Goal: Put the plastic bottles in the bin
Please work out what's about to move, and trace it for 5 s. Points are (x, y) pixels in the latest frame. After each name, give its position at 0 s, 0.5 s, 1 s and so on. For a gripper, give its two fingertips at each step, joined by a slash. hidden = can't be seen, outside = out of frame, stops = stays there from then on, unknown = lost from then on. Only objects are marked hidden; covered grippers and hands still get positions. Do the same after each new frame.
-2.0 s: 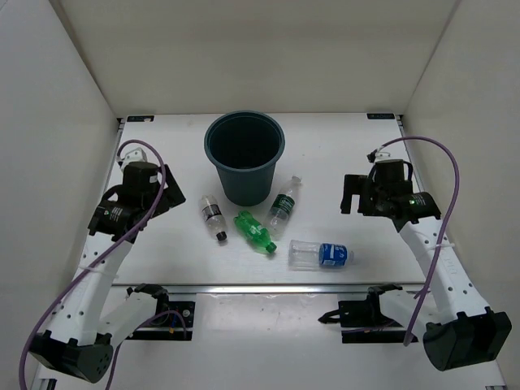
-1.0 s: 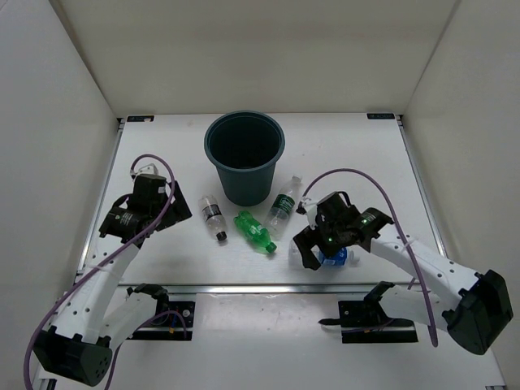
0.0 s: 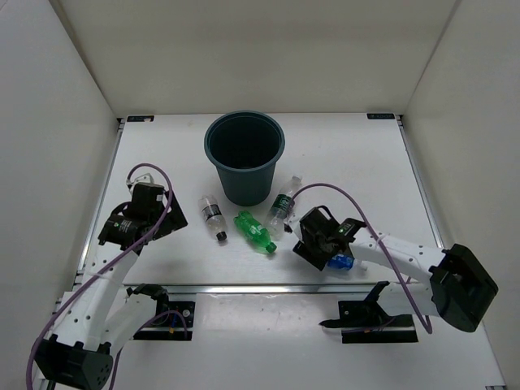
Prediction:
clear bottle with blue label: (329, 258) (310, 172) (257, 128) (242, 138) (248, 152) (248, 152) (248, 152) (249, 152) (253, 152) stops
small bottle with black label: (213, 217) (213, 217) (213, 217) (213, 217) (213, 217) (211, 218) (195, 169) (198, 146) (224, 159) (235, 157) (236, 156)
robot's left gripper: (154, 232)/(183, 220) (156, 229)/(184, 217) (161, 222)/(188, 211) (167, 218)/(193, 207) (187, 214)/(213, 205) (196, 219)/(220, 210) (183, 212)/(199, 204) (198, 101)/(218, 93) (202, 119)/(232, 111) (134, 207)/(162, 190) (133, 215)/(160, 197)
robot's right gripper: (315, 261)/(322, 249) (299, 184)/(312, 172) (243, 120)/(255, 104) (232, 121)/(252, 97) (356, 154)/(385, 159) (365, 195)/(394, 203) (359, 197)/(389, 203) (334, 207)/(362, 208) (314, 205)/(341, 206) (284, 195)/(309, 197) (276, 199)/(300, 203)

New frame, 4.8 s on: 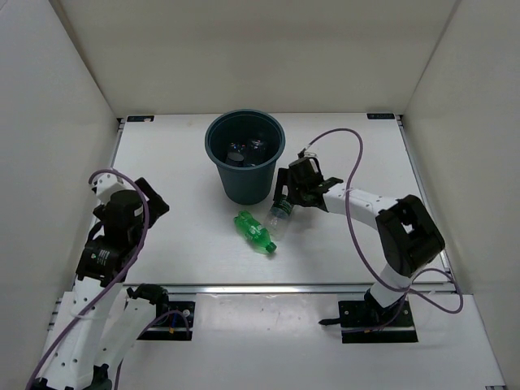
clear bottle with green label: (283, 207) (302, 195) (294, 132) (261, 117) (239, 140) (236, 144) (236, 144) (237, 142) (237, 141) hidden (235, 141)
green plastic bottle: (254, 231) (254, 231) (254, 231) (254, 231) (254, 231) (254, 231) (253, 232) (259, 225) (295, 184) (267, 140) (255, 148)
robot's left gripper: (132, 214)/(159, 196) (135, 213)/(163, 197) (151, 216)/(178, 202) (159, 219)/(184, 204) (169, 222)/(193, 207) (210, 238)/(233, 224) (239, 231)/(263, 219) (244, 230)/(264, 224) (290, 195)/(312, 198) (252, 106)/(277, 105) (227, 116)/(258, 112)
robot's right gripper: (277, 196)/(301, 199) (289, 199)/(302, 202) (304, 123)/(319, 123) (233, 107)/(247, 100) (230, 113)/(256, 97) (304, 150)/(335, 141) (371, 195)/(403, 201) (374, 207)/(404, 215) (370, 200)/(399, 208) (368, 196)/(397, 204) (367, 197)/(395, 205)

